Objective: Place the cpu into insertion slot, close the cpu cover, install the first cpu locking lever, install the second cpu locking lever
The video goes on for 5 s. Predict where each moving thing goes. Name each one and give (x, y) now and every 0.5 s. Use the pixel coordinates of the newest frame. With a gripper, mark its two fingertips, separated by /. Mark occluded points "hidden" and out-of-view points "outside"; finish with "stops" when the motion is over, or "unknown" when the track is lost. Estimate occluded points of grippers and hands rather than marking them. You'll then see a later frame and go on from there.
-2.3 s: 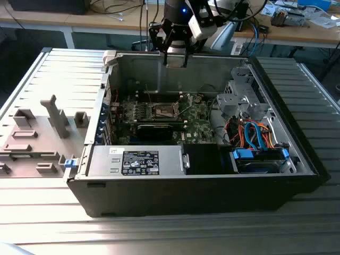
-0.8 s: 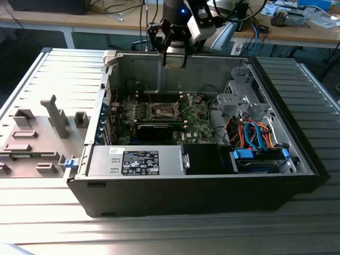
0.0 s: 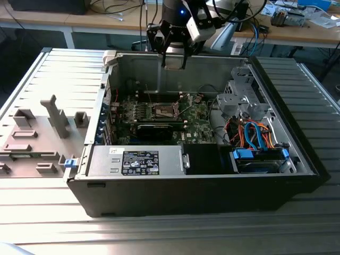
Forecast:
silver square CPU: (173, 64) (173, 66) (172, 67) (172, 69) (172, 70) (172, 72) (172, 73) (172, 74) (172, 75) stops
gripper: (181, 70)/(164, 69) (181, 71)/(163, 70) (180, 73)/(163, 72) (180, 74)/(163, 74) (180, 75)/(163, 75) (180, 77)/(163, 76) (180, 78)/(163, 77) (180, 79)/(163, 78) (180, 80)/(163, 80) stops

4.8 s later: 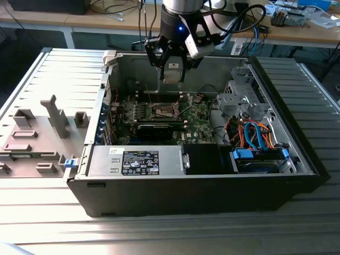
silver square CPU: (172, 77) (172, 78) (172, 79) (172, 80) (172, 81) (172, 82) (173, 82) (174, 83) (174, 83) stops
gripper: (180, 82)/(163, 82) (180, 83)/(163, 83) (180, 84)/(163, 84) (180, 85)/(163, 85) (181, 87)/(163, 86) (180, 88)/(163, 88) (180, 89)/(163, 89) (181, 90)/(164, 89) (182, 89)/(165, 88) (184, 88)/(167, 88) (185, 88)/(168, 88)

